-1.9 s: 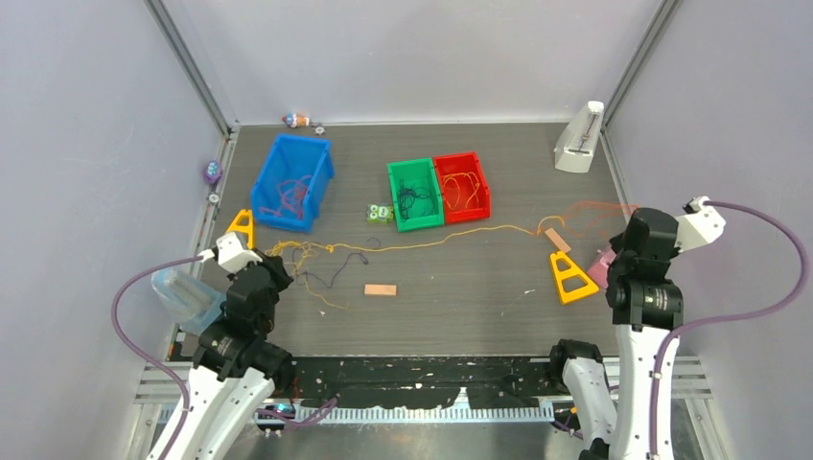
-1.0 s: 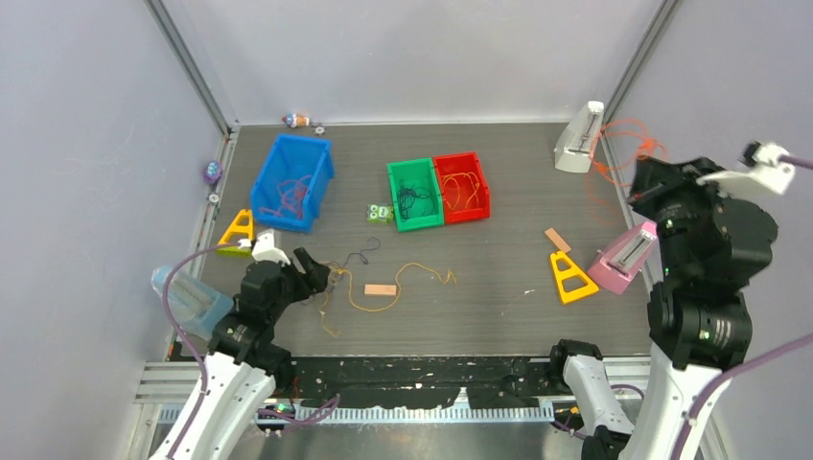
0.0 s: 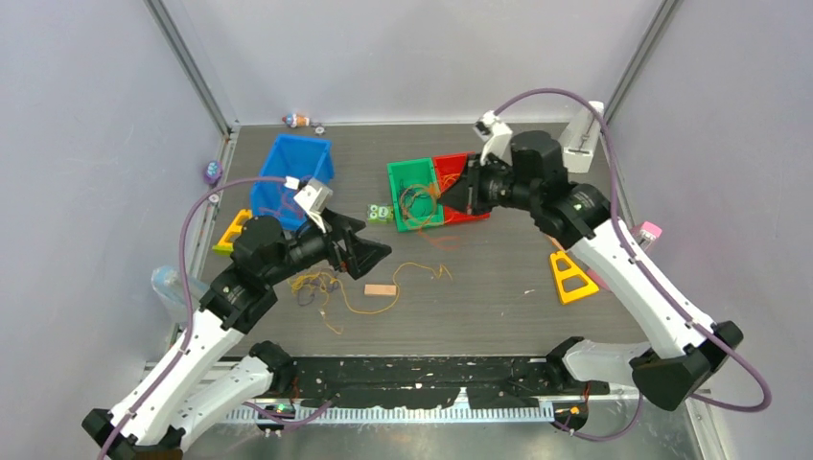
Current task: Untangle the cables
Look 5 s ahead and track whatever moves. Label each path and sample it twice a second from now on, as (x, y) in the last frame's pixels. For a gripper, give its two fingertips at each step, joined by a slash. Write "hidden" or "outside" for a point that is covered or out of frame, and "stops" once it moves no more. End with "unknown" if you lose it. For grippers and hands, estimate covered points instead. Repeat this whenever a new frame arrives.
orange cable: (427, 210) (405, 232) (404, 228) (385, 219) (348, 205) (290, 173) (289, 190) stops
robot's left gripper: (365, 224)/(390, 245) (379, 214)/(404, 236) (398, 230)/(414, 248) (412, 245)/(413, 246) (342, 214)/(343, 214) (282, 165)/(283, 165) (284, 190)/(309, 179) (296, 223)/(334, 218) (292, 275)/(321, 267) stops
robot's right gripper: (439, 199)/(440, 199) (409, 223)/(410, 223) (405, 222)/(406, 221) (404, 223)/(419, 213) (450, 212)/(488, 203) (450, 220)/(487, 211) (448, 236)/(484, 229) (441, 275)/(475, 266) (404, 274)/(431, 263) (355, 271)/(375, 260) (335, 292)/(346, 285)

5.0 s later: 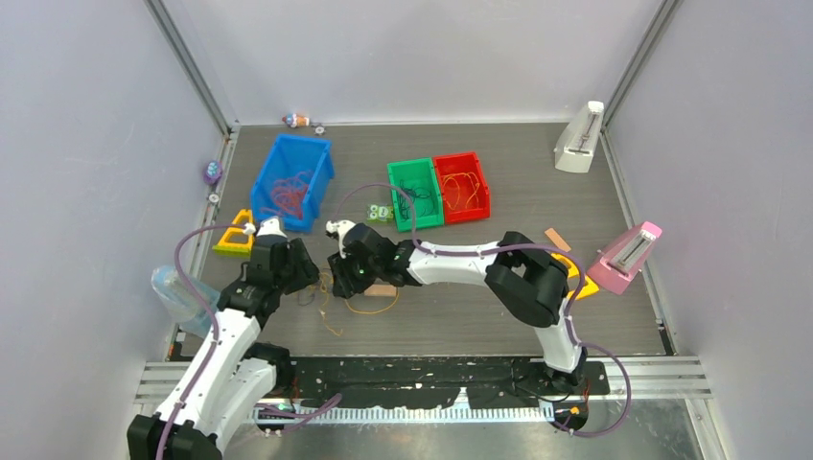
yellow cable: (358, 287) (361, 293) (376, 300) (378, 300) (396, 290) (495, 265) (526, 272) (529, 278) stops
dark purple cable: (333, 274) (337, 277) (357, 280) (357, 280) (358, 265) (312, 262) (303, 256) (339, 241) (394, 132) (422, 121) (417, 176)
robot's left gripper: (297, 276)/(316, 268) (320, 277)/(336, 273) (348, 284)/(358, 285) (354, 294)/(362, 295) (353, 281)/(353, 281) (288, 237)/(289, 236) (301, 233)/(302, 233) (315, 177)/(316, 177) (386, 116)/(387, 116) (417, 85)/(418, 85) (408, 167)/(409, 166)
robot's right gripper: (335, 292)/(345, 285) (354, 288)/(354, 288) (376, 290)/(377, 289) (377, 289)/(378, 289) (404, 279)/(405, 279) (525, 248)/(526, 248) (510, 252)/(538, 258) (495, 258)/(528, 264) (499, 245)/(532, 251) stops

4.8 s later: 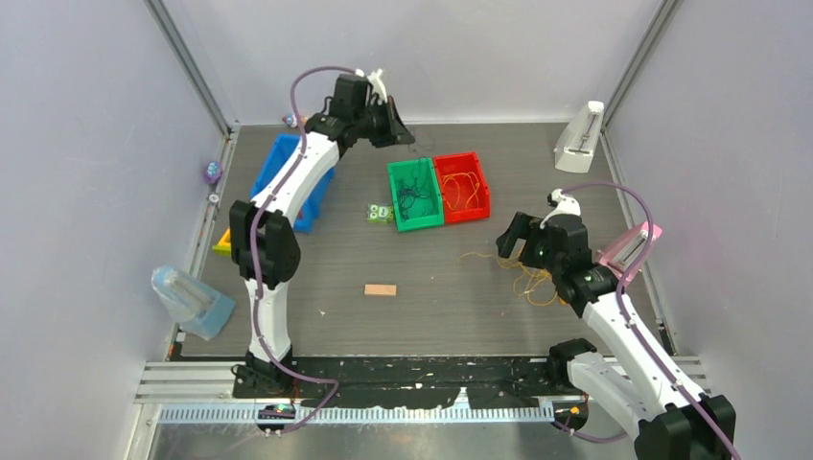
yellow cable: (530, 278) (530, 278) (528, 276) (526, 275) (526, 272) (524, 272) (521, 265) (512, 254) (501, 237) (482, 205) (470, 178)
dark purple cable: (418, 169) (414, 193) stops
robot's left gripper: (414, 140)/(415, 139) (412, 180)/(412, 180) (400, 190)/(419, 191) (381, 174)/(413, 180) (342, 246)/(376, 253) (329, 239)/(364, 246) stops
robot's right gripper: (499, 241)/(532, 248) (499, 245)/(532, 252) (514, 263)/(549, 274) (520, 254)/(555, 266) (527, 263)/(558, 283) (515, 259)/(543, 280) (509, 253)/(538, 271) (517, 263)/(519, 263) (511, 239)/(512, 240) (500, 194)/(501, 195) (472, 162)/(473, 162)

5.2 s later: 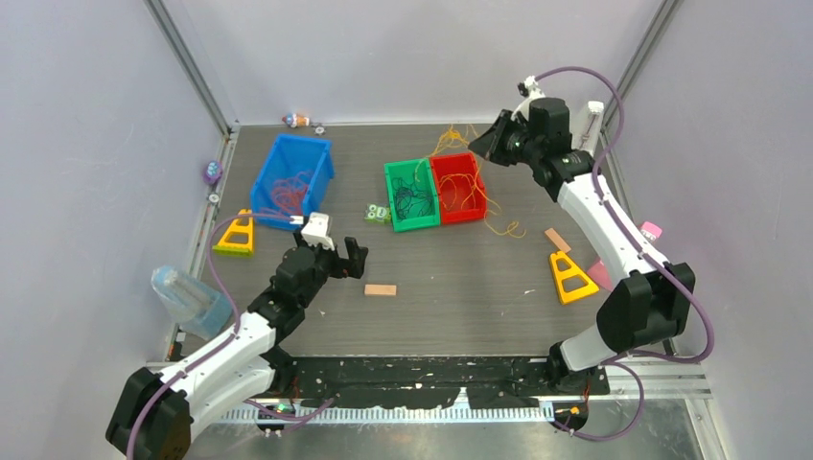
yellow cable: (467, 172) (469, 184) (472, 194) (466, 197) (466, 198) (467, 208) (467, 208) (467, 208) (468, 209) (465, 204) (463, 202)
robot's right gripper: (471, 147)/(473, 147) (479, 165)/(480, 165) (483, 187)/(484, 187) (467, 192)/(469, 192) (462, 209)/(464, 208) (461, 216)/(473, 214) (465, 200)/(501, 197) (502, 219)/(535, 226) (505, 248)/(506, 249) (506, 210)/(507, 211) (479, 178)/(480, 178)

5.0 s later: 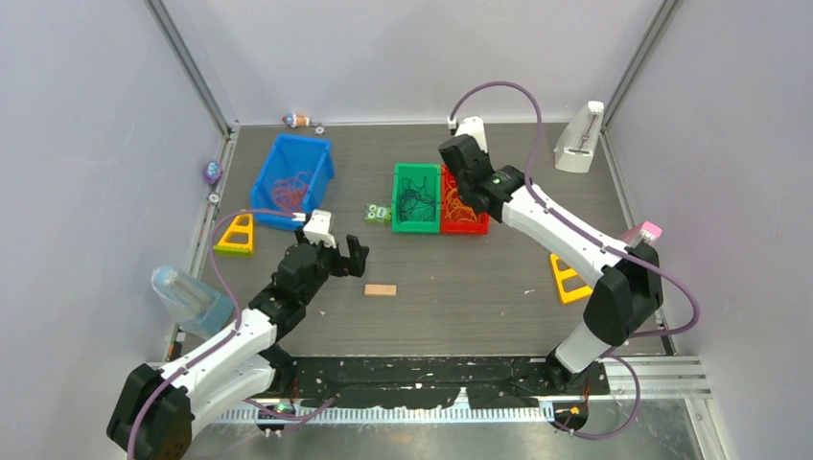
robot's right gripper: (476, 177)/(477, 177) (458, 178)/(459, 178) (458, 199)/(459, 199) (454, 183)/(475, 181) (474, 153)/(508, 159) (483, 157)/(502, 163) (489, 167)/(493, 169) (496, 167)/(498, 168) (486, 152)/(504, 159) (492, 165)/(493, 166) (511, 130)/(512, 130)

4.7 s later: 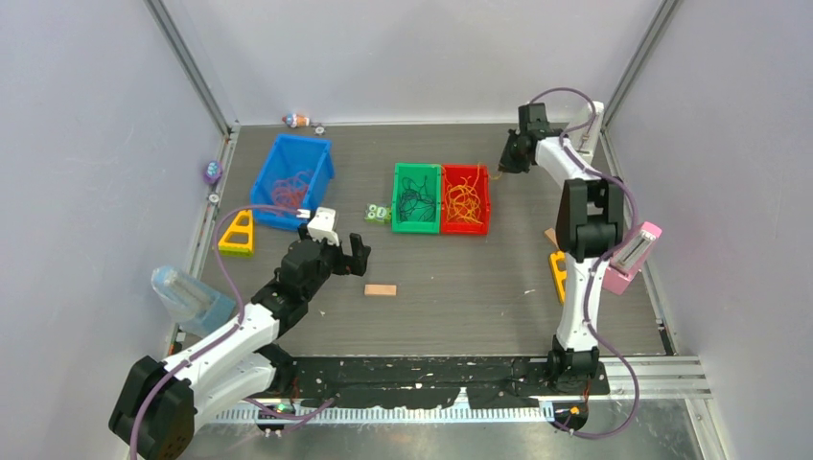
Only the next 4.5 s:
robot's left gripper: (335, 239)/(369, 246) (335, 239)/(369, 246) (335, 239)/(369, 247) (335, 239)/(369, 247) (334, 239)/(369, 247) (334, 239)/(368, 246) (332, 235)/(366, 243) (294, 235)/(333, 238) (268, 241)/(305, 240) (268, 224)/(305, 224)
robot's right gripper: (500, 168)/(501, 169) (499, 124)/(500, 125) (486, 181)/(487, 181) (465, 197)/(467, 197) (464, 178)/(482, 176) (483, 194)/(523, 191) (499, 240)/(536, 237) (531, 242)/(569, 247) (535, 219)/(573, 224) (530, 215)/(566, 218)

